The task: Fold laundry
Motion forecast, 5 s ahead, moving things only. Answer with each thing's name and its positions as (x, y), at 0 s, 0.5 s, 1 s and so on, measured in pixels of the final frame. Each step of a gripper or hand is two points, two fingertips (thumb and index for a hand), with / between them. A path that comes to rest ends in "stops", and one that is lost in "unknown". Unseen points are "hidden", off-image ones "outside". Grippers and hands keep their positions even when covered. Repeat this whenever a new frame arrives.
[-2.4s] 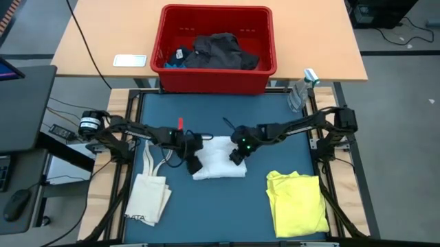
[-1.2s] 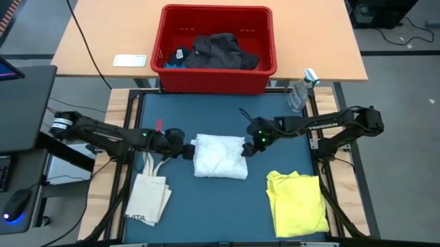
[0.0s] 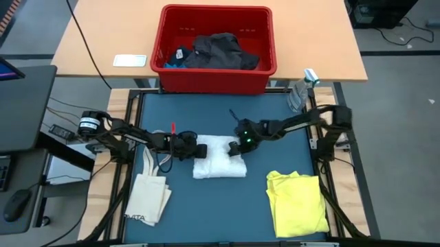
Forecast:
folded white cloth: (219, 157) (215, 160) (235, 162) (273, 176) (298, 193) (296, 203) stops
robot's left gripper: (199, 153)/(204, 153) (207, 154)/(207, 154) (219, 155)/(219, 155) (259, 170)/(259, 170) (279, 193)/(279, 193) (274, 195)/(274, 196) (272, 192)/(276, 194) (271, 192)/(275, 195) (256, 162)/(260, 166) (226, 76)/(231, 80) (208, 65)/(212, 67)
robot's right gripper: (227, 157)/(236, 155) (223, 159)/(224, 159) (246, 160)/(246, 160) (286, 174)/(286, 173) (309, 190)/(309, 189) (311, 202)/(312, 200) (318, 192)/(322, 185) (298, 194)/(299, 186) (303, 203)/(303, 195) (280, 168)/(280, 159) (259, 96)/(264, 93)

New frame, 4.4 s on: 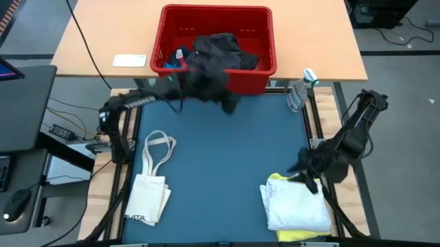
dark gray shorts: (220, 54) (220, 54) (217, 63) (217, 65) (216, 64) (215, 60) (208, 44) (206, 58) (220, 131) (220, 182) (221, 178)
red plastic bin: (214, 49) (214, 49) (215, 56) stops
navy garment with white label: (182, 58) (182, 58) (180, 69) stops
hand on the left: outside (192, 236)/(180, 224) (201, 242)/(192, 227) (197, 214)/(187, 201) (191, 199)/(182, 187) (186, 188)/(178, 177) (176, 196)/(171, 181) (166, 221)/(165, 198) outside outside outside
hand on the right: outside outside outside (253, 241)/(265, 231) (254, 240)/(267, 230) (255, 238)/(268, 228) (260, 239)/(273, 228) (265, 243)/(278, 233) outside outside outside
robot's left gripper: (234, 93)/(239, 98) (204, 55)/(209, 57) (218, 78)/(221, 81) (206, 58)/(211, 62) (196, 58)/(203, 62) (200, 58)/(200, 59) (200, 1)/(200, 1) (198, 7)/(198, 8) (206, 83)/(205, 84) (220, 142)/(220, 142) (204, 117)/(209, 122)
robot's right gripper: (287, 180)/(287, 172) (262, 112)/(267, 107) (242, 69)/(248, 67) (235, 76)/(241, 75) (235, 73)/(241, 71) (236, 72)/(243, 70) (237, 69)/(242, 67) (244, 54)/(247, 52) (260, 84)/(262, 81) (252, 122)/(254, 119) (240, 106)/(243, 104)

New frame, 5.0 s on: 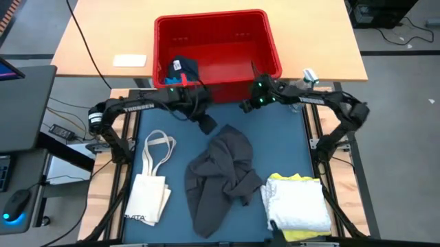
dark gray shorts: (221, 178) (221, 178) (221, 178) (220, 179) (219, 180) (221, 172) (221, 173) (215, 163) (208, 159) (208, 159) (216, 155)
red plastic bin: (217, 58) (212, 34) stops
navy garment with white label: (183, 69) (181, 49) stops
robot's left gripper: (204, 117)/(209, 122) (189, 86)/(194, 90) (202, 104)/(203, 110) (202, 121)/(202, 126) (203, 119)/(204, 124) (225, 108)/(223, 117) (231, 123)/(228, 130) (193, 103)/(193, 103) (179, 129)/(180, 130) (193, 114)/(197, 118) (181, 111)/(183, 117)
robot's right gripper: (240, 106)/(243, 104) (233, 84)/(236, 83) (235, 133)/(239, 132) (228, 139)/(234, 139) (224, 135)/(224, 135) (231, 125)/(231, 125) (231, 132)/(231, 131) (241, 101)/(243, 97) (232, 148)/(233, 144) (206, 175)/(206, 171) (222, 173)/(223, 170)

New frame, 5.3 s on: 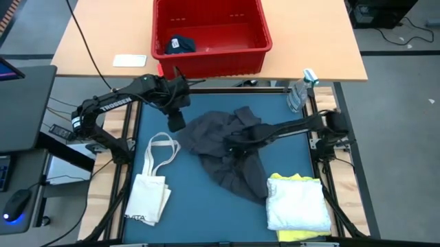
dark gray shorts: (228, 149) (230, 149) (231, 149) (234, 149) (239, 148) (245, 147) (245, 147) (246, 147) (247, 147) (247, 148) (240, 146)
robot's left gripper: (177, 112)/(179, 118) (181, 111)/(182, 117) (180, 111)/(180, 118) (172, 121)/(172, 127) (189, 125)/(189, 131) (195, 141)/(194, 148) (203, 150)/(198, 162) (213, 156)/(208, 166) (215, 160)/(215, 161) (213, 162)/(213, 163) (207, 137)/(207, 137)
robot's right gripper: (237, 158)/(239, 155) (204, 174)/(207, 164) (216, 173)/(219, 167) (236, 165)/(236, 164) (251, 131)/(251, 130) (257, 114)/(260, 108) (253, 108)/(256, 102) (249, 105)/(252, 99) (241, 134)/(240, 125) (238, 147)/(236, 140) (250, 129)/(250, 128)

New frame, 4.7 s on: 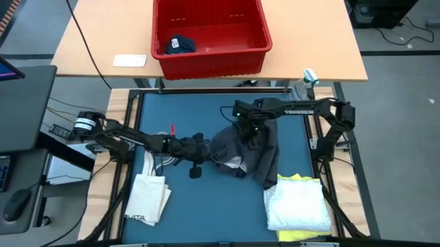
dark gray shorts: (247, 149) (234, 145) (228, 147) (228, 147) (225, 147) (236, 150) (248, 153) (250, 160) (241, 157) (238, 158) (238, 162)
robot's left gripper: (213, 158)/(213, 159) (194, 126)/(194, 126) (185, 132)/(185, 133) (184, 134)/(184, 134) (179, 127)/(179, 127) (165, 104)/(165, 104) (166, 110)/(166, 111) (219, 127)/(219, 128) (202, 121)/(202, 122) (227, 139)/(226, 140) (230, 138)/(230, 139)
robot's right gripper: (242, 144)/(242, 143) (258, 114)/(258, 114) (243, 119)/(243, 112) (223, 127)/(223, 118) (221, 125)/(221, 125) (268, 81)/(268, 80) (301, 116)/(300, 116) (250, 130)/(250, 129) (264, 138)/(263, 138) (235, 132)/(234, 130) (235, 141)/(231, 135)

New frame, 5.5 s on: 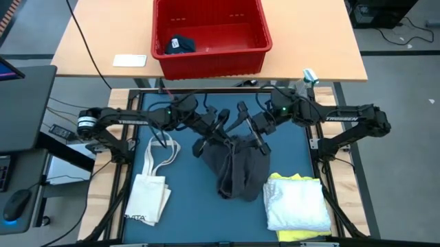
dark gray shorts: (237, 165) (237, 166) (234, 168) (235, 166) (234, 166) (233, 165) (224, 164) (220, 162) (216, 159) (211, 157) (205, 154)
robot's left gripper: (234, 146)/(233, 146) (232, 149)/(232, 150) (229, 157)/(229, 158) (238, 142)/(238, 143) (237, 138)/(237, 139) (213, 136)/(213, 137) (184, 137)/(184, 137) (180, 131)/(180, 131) (176, 128)/(177, 128) (179, 127)/(179, 127) (179, 120)/(179, 120)
robot's right gripper: (233, 148)/(225, 132) (237, 155)/(228, 142) (241, 164)/(232, 152) (241, 140)/(238, 129) (270, 146)/(270, 137) (281, 163)/(281, 155) (275, 154)/(278, 147) (261, 147)/(265, 143) (261, 144)/(265, 140) (255, 146)/(256, 141) (242, 141)/(242, 141)

